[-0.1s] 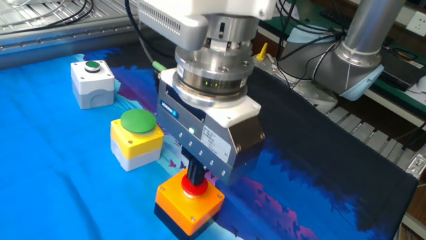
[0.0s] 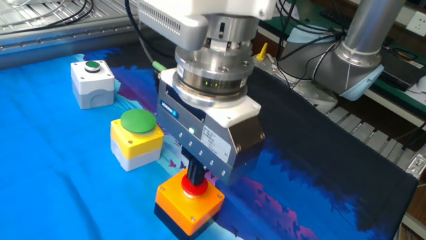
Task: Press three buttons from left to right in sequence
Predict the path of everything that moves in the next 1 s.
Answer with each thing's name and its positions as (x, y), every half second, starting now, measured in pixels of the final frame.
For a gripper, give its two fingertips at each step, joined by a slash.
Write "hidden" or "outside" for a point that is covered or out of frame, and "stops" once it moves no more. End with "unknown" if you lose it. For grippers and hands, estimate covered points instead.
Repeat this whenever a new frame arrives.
gripper: (198, 180)/(195, 177) (192, 187)/(190, 184) (195, 169)/(192, 166)

